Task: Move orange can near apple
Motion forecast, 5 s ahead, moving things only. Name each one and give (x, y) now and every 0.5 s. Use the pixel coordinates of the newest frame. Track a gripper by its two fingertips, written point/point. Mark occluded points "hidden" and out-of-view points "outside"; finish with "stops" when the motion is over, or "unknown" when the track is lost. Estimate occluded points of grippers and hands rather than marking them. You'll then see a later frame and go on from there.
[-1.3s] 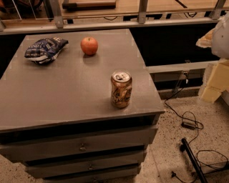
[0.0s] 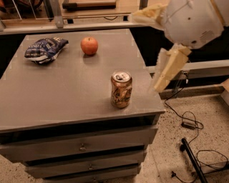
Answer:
orange soda can: (121, 89) (121, 89) (121, 89) (121, 89) (121, 89) (121, 89) (121, 90) (118, 88) (121, 70) (121, 60) (121, 51)
robot gripper: (153, 92)/(131, 18) (152, 92)/(131, 20) (146, 92)/(129, 27) (135, 93)/(126, 37) (125, 99)/(123, 49) (122, 109)/(120, 60) (112, 100)/(112, 71) (110, 95)/(110, 71) (111, 76)/(111, 52) (111, 66)/(111, 43) (112, 55)/(112, 34)

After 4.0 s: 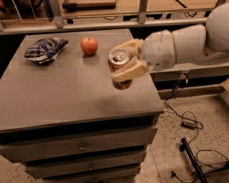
orange soda can: (121, 70) (121, 60) (121, 51) (120, 44) (118, 41) (116, 40) (114, 40) (112, 40) (111, 42) stops
robot gripper: (111, 76)/(111, 52) (111, 66)/(111, 43) (112, 55)/(112, 34) (111, 47)/(112, 28) (109, 43)/(112, 26) (107, 40)/(111, 26) (105, 39)/(110, 26) (103, 38)/(109, 26) (101, 38)/(111, 26) (100, 44)/(118, 23) (107, 48)/(129, 20)

